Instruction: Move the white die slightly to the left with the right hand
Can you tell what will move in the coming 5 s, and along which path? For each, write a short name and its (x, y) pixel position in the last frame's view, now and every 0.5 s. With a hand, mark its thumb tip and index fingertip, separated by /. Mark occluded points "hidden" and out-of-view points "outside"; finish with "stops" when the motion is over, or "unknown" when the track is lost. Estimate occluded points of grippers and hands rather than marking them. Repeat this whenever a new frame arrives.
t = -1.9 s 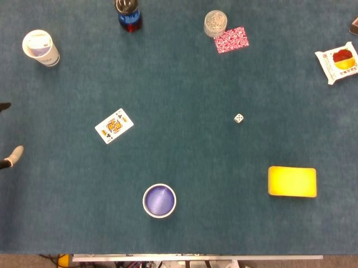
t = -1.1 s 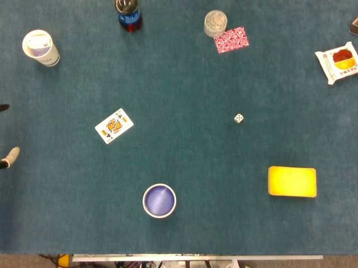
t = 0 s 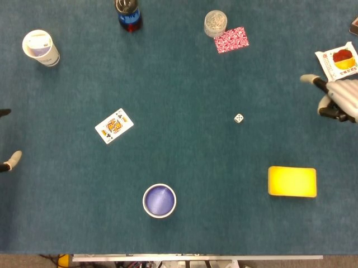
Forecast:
white die: (239, 118) (239, 118) (239, 118) (239, 118) (239, 118) (239, 118) (239, 118) (238, 119) (236, 120) (233, 125) (233, 125)
left robot hand: (20, 152)/(10, 111) (23, 152)/(14, 111) (23, 152)/(14, 111) (24, 152)/(15, 112) (23, 153)/(13, 113) (21, 155)/(11, 114) (20, 156)/(9, 116) (20, 157)/(8, 117) (20, 156)/(9, 116) (22, 155)/(12, 114) (27, 149)/(20, 107)
right robot hand: (328, 97)/(302, 79) (306, 96)/(288, 95) (296, 100)/(286, 102) (292, 101)/(282, 100) (276, 103)/(265, 104) (263, 108)/(251, 109) (258, 111)/(246, 114) (256, 113)/(243, 115) (253, 115)/(239, 117) (249, 119)/(234, 121) (254, 118)/(238, 119)

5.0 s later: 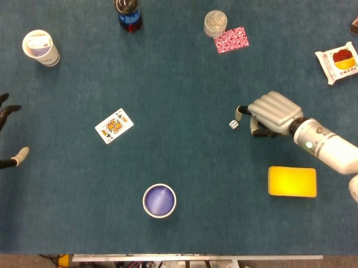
white die: (233, 125) (233, 125) (233, 125) (233, 125) (233, 125) (233, 124) (228, 121) (225, 121) stops
left robot hand: (27, 149)/(20, 107) (35, 139)/(34, 98) (37, 139)/(36, 98) (35, 140)/(33, 99) (34, 141)/(33, 100) (34, 142)/(31, 102) (33, 144)/(31, 103) (32, 144)/(30, 104) (35, 141)/(33, 100) (41, 133)/(38, 91) (48, 123)/(45, 80)
right robot hand: (254, 118)/(238, 119) (253, 118)/(237, 119) (246, 127)/(230, 130) (249, 127)/(237, 133) (253, 126)/(243, 133) (252, 125)/(241, 130) (249, 122)/(234, 124) (245, 120)/(229, 121) (267, 110)/(248, 104) (310, 99)/(287, 82) (357, 108)/(337, 80)

